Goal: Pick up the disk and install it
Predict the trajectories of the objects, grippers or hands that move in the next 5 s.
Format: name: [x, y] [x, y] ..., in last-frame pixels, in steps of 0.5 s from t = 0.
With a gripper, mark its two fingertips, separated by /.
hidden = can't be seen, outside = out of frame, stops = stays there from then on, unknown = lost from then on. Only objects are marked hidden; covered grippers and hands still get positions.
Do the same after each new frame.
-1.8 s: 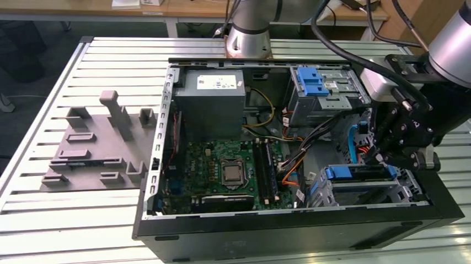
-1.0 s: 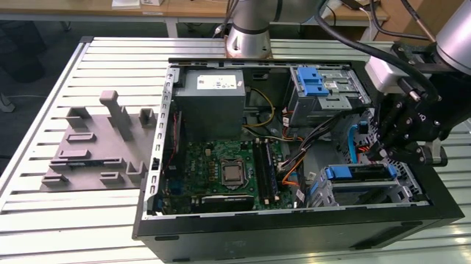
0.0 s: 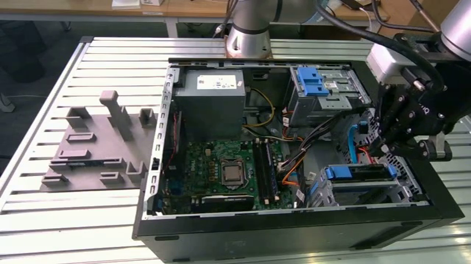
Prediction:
gripper: [375, 152]/[376, 153] [371, 153]/[371, 153] [369, 151]/[370, 152] [372, 148]/[372, 148] [374, 145]/[374, 145] [374, 143]/[374, 143] [371, 139]/[371, 139] [368, 135]/[368, 135] [367, 132]/[367, 132] [366, 128]/[366, 129] [364, 124]/[364, 125]

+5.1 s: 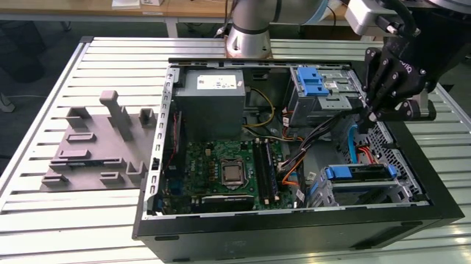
gripper: [364, 124]/[364, 124] [363, 122]/[363, 122] [361, 120]/[363, 122] [359, 117]/[363, 124] [359, 119]/[363, 126] [358, 121]/[361, 128] [357, 123]/[360, 130] [357, 126]/[359, 131] [357, 129]/[357, 129] [357, 129]/[358, 131] [356, 129]/[359, 136]

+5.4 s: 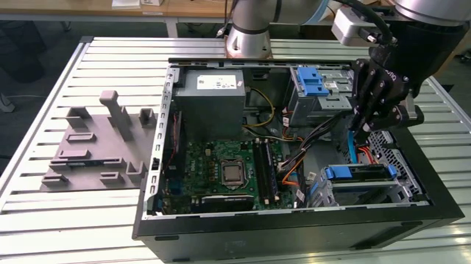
gripper: [356, 130]/[360, 137] [356, 133]/[360, 139] [356, 135]/[360, 142] [356, 137]/[360, 144] [356, 139]/[359, 143] [357, 139]/[359, 142] [359, 140]/[360, 143] [357, 136]/[358, 139] [356, 137]/[358, 140] [357, 141]/[359, 144] [358, 142]/[359, 145]

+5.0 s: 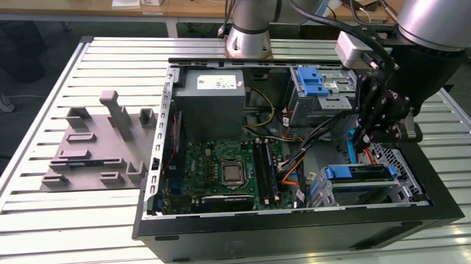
gripper: [358, 142]/[359, 145] [358, 143]/[360, 146] [360, 144]/[361, 147] [361, 146]/[363, 149] [364, 149]/[365, 152] [365, 155]/[367, 158] [365, 155]/[366, 159] stops

